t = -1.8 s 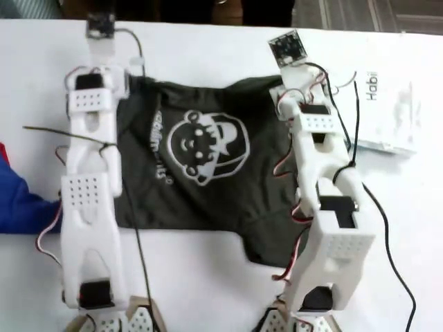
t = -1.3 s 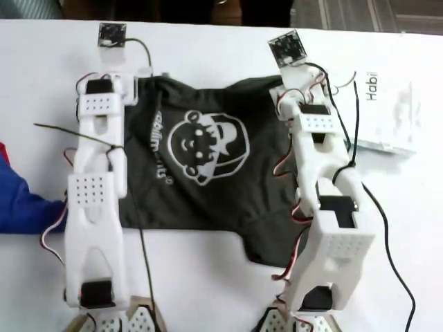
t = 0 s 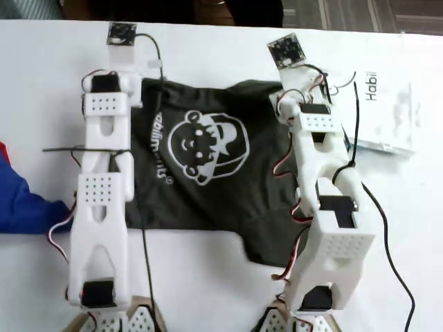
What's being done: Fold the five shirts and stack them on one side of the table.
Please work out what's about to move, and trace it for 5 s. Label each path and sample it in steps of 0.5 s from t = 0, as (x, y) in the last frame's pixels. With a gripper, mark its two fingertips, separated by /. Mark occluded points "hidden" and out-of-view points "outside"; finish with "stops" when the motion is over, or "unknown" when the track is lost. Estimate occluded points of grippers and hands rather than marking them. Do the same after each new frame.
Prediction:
dark T-shirt with white cartoon print: (213, 164) (213, 165) (213, 166) (212, 167) (211, 170) stops
left gripper: (136, 102)/(138, 91) (132, 127)/(134, 112) (129, 152)/(131, 133) (124, 172)/(127, 153) (118, 190)/(123, 172) (111, 188)/(120, 168) (116, 141)/(125, 116) (127, 122)/(135, 99) (129, 120)/(137, 98) (133, 116)/(138, 101) (136, 109)/(139, 102)

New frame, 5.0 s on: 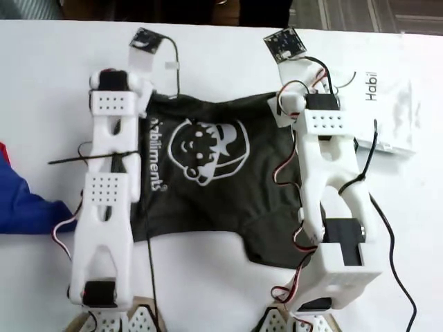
left gripper: (136, 109)/(139, 102) (132, 100)/(134, 93) (127, 104)/(129, 91) (131, 114)/(135, 94) (140, 113)/(145, 96) (141, 107)/(143, 96) (145, 104)/(144, 90) (158, 108)/(153, 94) (157, 109)/(155, 102) (151, 102)/(150, 96) (133, 92)/(132, 85)

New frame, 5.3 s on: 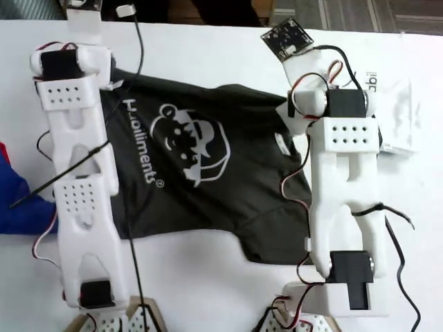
dark T-shirt with white cartoon print: (204, 165) (207, 180) (209, 194) (211, 199) (213, 203) (214, 204) (213, 204) (214, 197) (215, 186) (213, 169) (210, 161)
left gripper: (118, 88)/(117, 81) (113, 126)/(115, 119) (109, 158)/(114, 150) (104, 166)/(115, 151) (99, 173)/(117, 153) (109, 181)/(129, 165) (115, 184)/(132, 170) (116, 184)/(128, 172) (118, 183)/(124, 177) (118, 149)/(123, 142) (100, 140)/(109, 130)
right gripper: (287, 122)/(284, 116) (291, 149)/(287, 142) (295, 173)/(289, 165) (301, 189)/(290, 174) (307, 205)/(291, 182) (295, 186)/(278, 163) (282, 175)/(270, 157) (280, 162)/(273, 150) (284, 140)/(280, 132) (283, 136)/(279, 128) (288, 128)/(281, 116)

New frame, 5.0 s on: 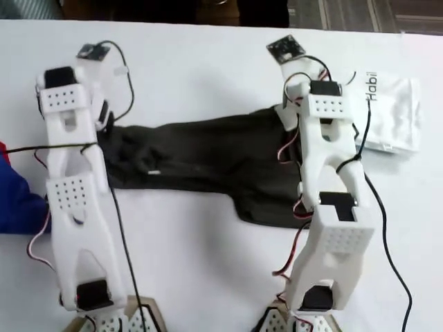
left gripper: (100, 140)/(109, 130) (85, 157)/(100, 137) (100, 189)/(109, 167) (112, 188)/(120, 169) (115, 189)/(122, 176) (112, 204)/(120, 190) (100, 195)/(116, 174) (127, 178)/(139, 154) (127, 175)/(135, 161) (125, 172)/(131, 165) (118, 180)/(124, 173)
right gripper: (288, 128)/(281, 116) (283, 134)/(273, 113) (285, 144)/(272, 122) (291, 154)/(280, 132) (294, 158)/(283, 136) stops

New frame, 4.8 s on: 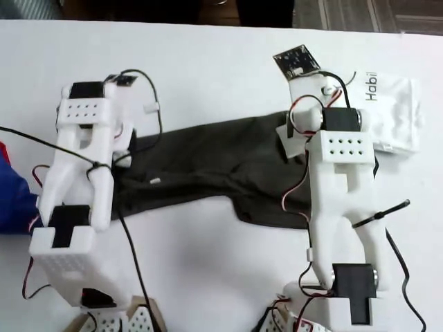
dark T-shirt with white cartoon print: (209, 169) (208, 171) (207, 176) (206, 173) (204, 171) (201, 167) (199, 164) (199, 161) (198, 149) stops
left gripper: (123, 172)/(128, 165) (112, 192)/(118, 185) (104, 194)/(120, 175) (104, 175)/(119, 157) (104, 156)/(118, 139) (105, 144)/(115, 129) (109, 137)/(116, 126) (122, 143)/(127, 134) (115, 132)/(121, 119) (107, 131)/(118, 110) (97, 150)/(108, 128)
right gripper: (294, 156)/(283, 134) (294, 156)/(283, 134) (294, 156)/(283, 134) (284, 160)/(274, 139) (274, 165)/(264, 144) (269, 157)/(260, 138) (266, 147)/(257, 130) (265, 137)/(261, 129) (270, 124)/(265, 113) (278, 118)/(269, 98) (283, 122)/(273, 101)

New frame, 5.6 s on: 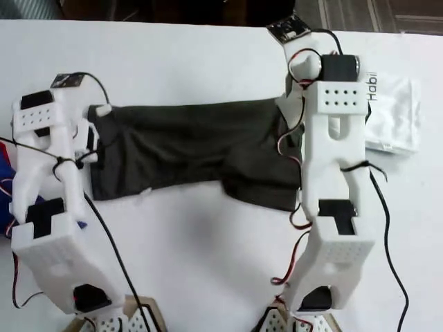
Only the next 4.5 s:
left gripper: (85, 173)/(96, 149) (91, 157)/(99, 142) (98, 143)/(103, 135) (106, 136)/(112, 127) (114, 129)/(121, 119) (120, 122)/(128, 110) (116, 116)/(122, 98) (115, 121)/(122, 100) (120, 131)/(129, 111) (105, 139)/(115, 119)
right gripper: (289, 127)/(278, 106) (289, 126)/(279, 105) (288, 125)/(278, 105) (280, 125)/(271, 107) (272, 125)/(264, 108) (267, 124)/(260, 108) (277, 117)/(270, 101) (278, 112)/(270, 94) (248, 119)/(238, 101) (201, 129)/(191, 111)

